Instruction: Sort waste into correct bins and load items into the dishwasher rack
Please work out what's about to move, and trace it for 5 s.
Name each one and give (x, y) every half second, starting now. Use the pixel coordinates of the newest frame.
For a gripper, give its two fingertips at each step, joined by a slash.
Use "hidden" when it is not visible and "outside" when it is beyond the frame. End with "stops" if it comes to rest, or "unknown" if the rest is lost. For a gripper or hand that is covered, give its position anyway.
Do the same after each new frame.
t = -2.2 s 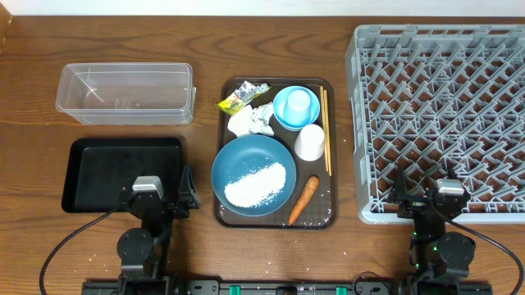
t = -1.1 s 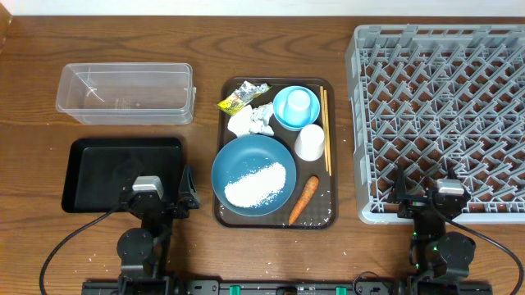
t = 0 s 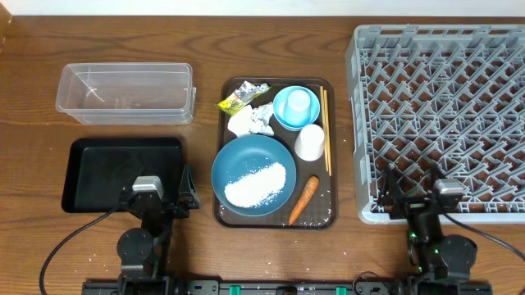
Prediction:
white cup: (309, 143) (309, 143) (309, 143) (309, 143) (309, 143) (308, 144) (307, 145) (320, 114) (410, 55) (517, 36) hidden
robot's right gripper: (386, 165)/(426, 163) (402, 176)/(421, 155) (387, 112)/(418, 99) (310, 102)/(353, 92) (292, 128)/(330, 117) (295, 143)/(324, 134) (299, 146)/(321, 139) (300, 122)/(321, 116) (422, 34)/(451, 36) outside outside

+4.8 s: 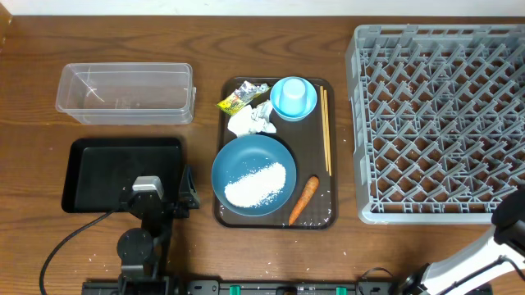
light blue cup: (294, 95) (294, 95) (294, 95) (294, 95) (294, 95) (294, 95) (294, 97) (315, 75) (491, 10) (518, 56) (516, 69)
robot's right gripper: outside outside (509, 69)/outside (341, 56)/(378, 61) (268, 84)/(305, 80) (281, 88)/(311, 87) (284, 91)/(306, 91) (313, 62)/(335, 64) outside outside (520, 53)/outside

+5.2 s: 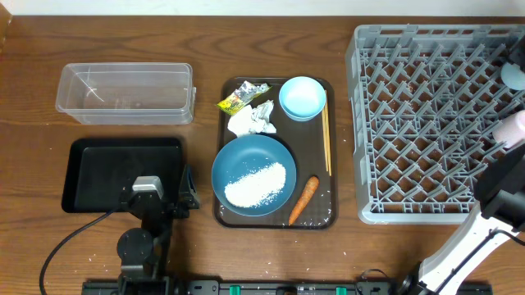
light blue cup: (514, 75) (506, 87) stops
light blue bowl: (302, 98) (302, 98) (302, 98) (302, 98) (302, 98) (301, 99) (307, 86) (397, 53) (442, 51) (446, 59) (447, 67)
robot's right gripper: outside (514, 57)/outside (405, 20)/(433, 28) (273, 90)/(298, 82) (275, 108)/(293, 101) (281, 116)/(295, 110) (290, 96)/(290, 96) (372, 32)/(372, 32) (442, 41)/(442, 41) (445, 50)/(445, 50) (449, 64)/(449, 64)

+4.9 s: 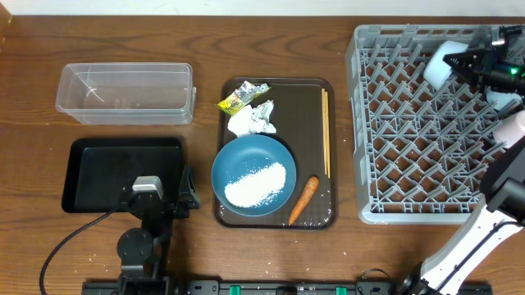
light blue bowl: (445, 65) (450, 79) (451, 93) stops
robot's right gripper: (446, 60)/(446, 60) (467, 63)/(475, 87) (454, 45)/(484, 66) (299, 93)/(332, 86) (261, 131)/(296, 118) (262, 130)/(299, 119) (301, 97)/(323, 96) (306, 115)/(327, 117) (302, 117)/(323, 119) (301, 119)/(323, 120) (303, 121)/(326, 122)

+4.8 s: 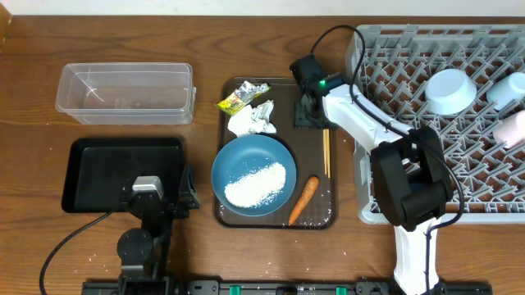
wooden chopstick: (324, 131) (324, 131) (328, 111) (332, 90) (384, 70) (367, 98) stops
wooden chopstick: (328, 135) (328, 135) (328, 135) (328, 135) (328, 135) (328, 135) (328, 135) (328, 136) (324, 136) (326, 118) (382, 67)
robot's right gripper: (303, 120)/(326, 121) (302, 121)/(325, 122) (314, 124)/(314, 124) (341, 62)/(341, 62) (382, 58)/(383, 58) (359, 76)/(377, 75) (297, 94)/(333, 91) (295, 120)/(328, 118) (308, 123)/(318, 123) (317, 92)/(317, 92) (389, 49)/(389, 49)

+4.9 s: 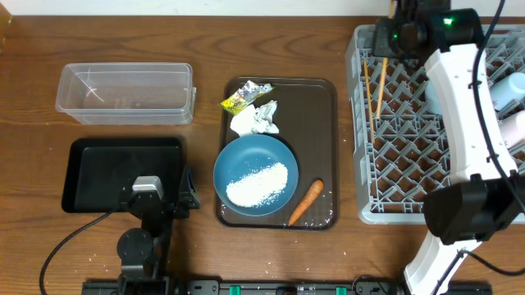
wooden chopstick: (385, 61) (372, 87) (370, 92) stops
robot's left gripper: (146, 168)/(188, 167) (146, 168)/(188, 167) (146, 168)/(188, 167) (146, 168)/(188, 167) (146, 168)/(188, 167) (152, 167)/(193, 167) (205, 170)/(226, 185) (212, 169)/(239, 169) (233, 172)/(267, 171) (259, 157)/(298, 164) (270, 161)/(307, 170)
robot's right gripper: (388, 44)/(388, 44) (359, 72)/(400, 73) (363, 70)/(406, 76) (353, 83)/(382, 85) (339, 79)/(382, 82) (384, 72)/(431, 80) stops

